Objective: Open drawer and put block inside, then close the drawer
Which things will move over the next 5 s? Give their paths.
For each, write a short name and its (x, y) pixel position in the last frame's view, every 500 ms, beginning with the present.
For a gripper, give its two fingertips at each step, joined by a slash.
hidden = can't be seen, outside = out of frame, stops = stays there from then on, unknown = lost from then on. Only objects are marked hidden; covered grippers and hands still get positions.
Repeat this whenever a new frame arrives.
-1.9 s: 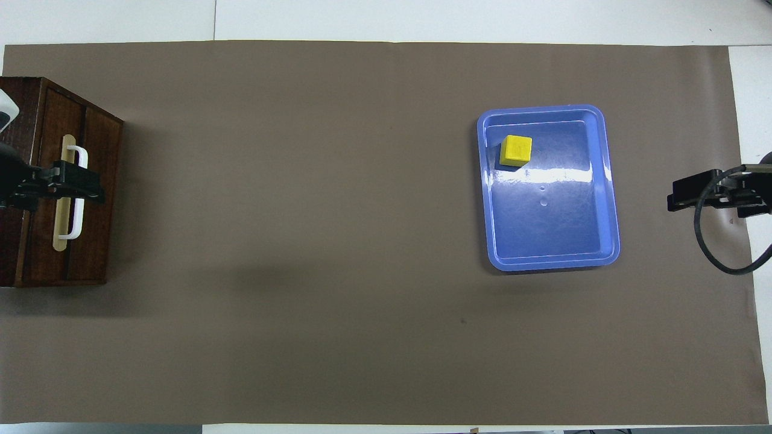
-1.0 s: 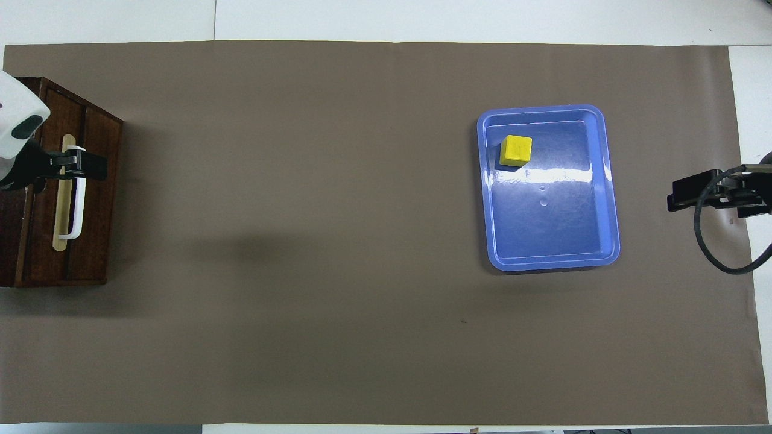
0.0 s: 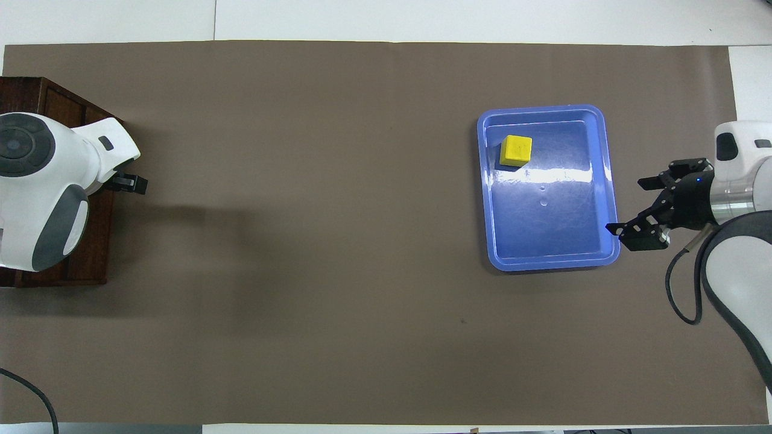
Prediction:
yellow block: (516, 151) (516, 151) (516, 151) (516, 151) (516, 151) (516, 152) (516, 152) (516, 151) (511, 146) (470, 147) (356, 176)
wooden drawer with white handle: (17, 189) (17, 189) (64, 188) (89, 189) stops
robot's left gripper: (128, 185)/(73, 175) (133, 185)/(80, 173) (189, 178)/(137, 174) (220, 181)/(170, 178) (210, 166)/(157, 169) (177, 139)/(126, 165) (154, 128)/(118, 174) (139, 137)/(120, 196) (94, 139)/(82, 200) (83, 152)/(69, 219) (74, 147)/(73, 216)
robot's right gripper: (643, 186)/(612, 227) (585, 168)/(576, 214) (555, 144)/(554, 189) (534, 135)/(535, 178) (527, 138)/(529, 180) (524, 134)/(524, 176) (523, 133)/(521, 174) (518, 138)/(516, 168) (513, 138)/(511, 163) (483, 126)/(482, 155) (351, 159)/(346, 191)

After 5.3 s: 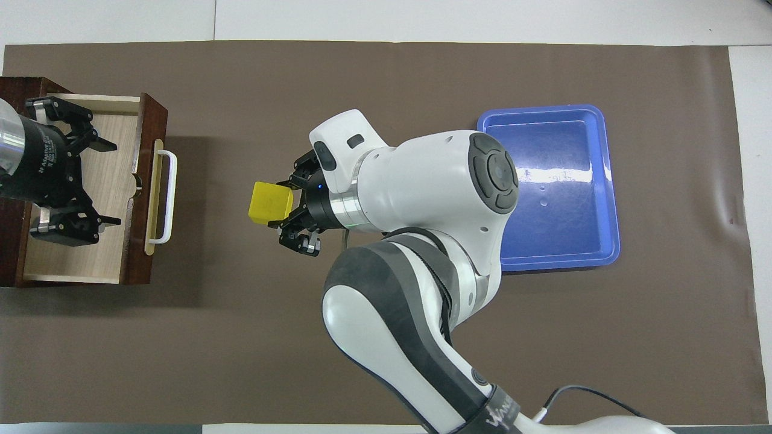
yellow block: (270, 204) (269, 211) (268, 218) (268, 218) (269, 218) (271, 218) (270, 218) (237, 205) (77, 185) (59, 188) (77, 202)
robot's left gripper: (103, 150)/(107, 219) (146, 169)/(155, 232) (217, 174)/(220, 233) (241, 189)/(242, 247) (249, 195)/(251, 253) (256, 199)/(259, 241) (256, 201)/(259, 235) (234, 190)/(239, 225) (63, 168)/(69, 205) (15, 168)/(22, 202) (61, 186)/(64, 218)
robot's right gripper: (282, 187)/(275, 221) (280, 194)/(275, 227) (277, 202)/(274, 236) (277, 202)/(274, 235) (278, 201)/(275, 235) (278, 202)/(275, 235) (278, 202)/(276, 235) (281, 183)/(270, 241) (337, 145)/(322, 201) (472, 97)/(450, 146) (587, 90)/(557, 137)

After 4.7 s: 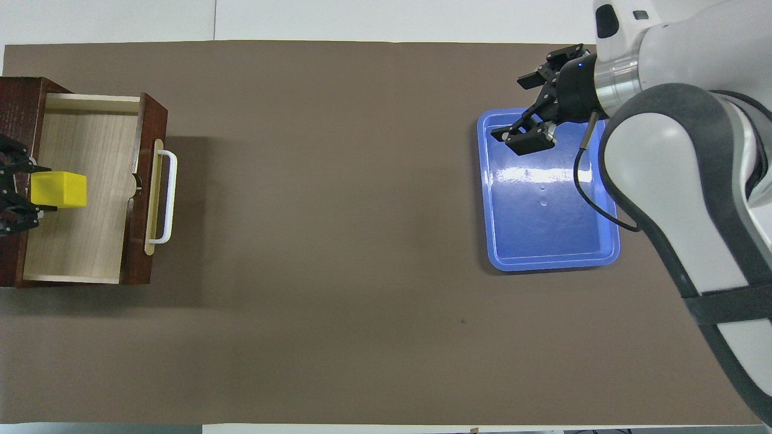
yellow block: (59, 190) (88, 209) (91, 209) (98, 217) (95, 218) (70, 216) hidden hidden hidden hidden hidden
wooden drawer with white handle: (94, 189) (94, 189) (94, 189) (94, 189) (93, 189) (71, 188) (22, 189) stops
robot's left gripper: (39, 173)/(44, 206) (72, 192)/(75, 223) (44, 163)/(54, 218) (153, 162)/(155, 216) (152, 170)/(151, 220) (118, 167)/(115, 218) (40, 163)/(40, 215) (26, 135)/(9, 192) (60, 169)/(4, 202) (53, 188)/outside (71, 199)/(2, 208)
robot's right gripper: (522, 84)/(497, 133) (636, 110)/(597, 154) (745, 179)/(680, 204) outside/(701, 227) (740, 201)/(674, 203) (732, 195)/(667, 196) stops

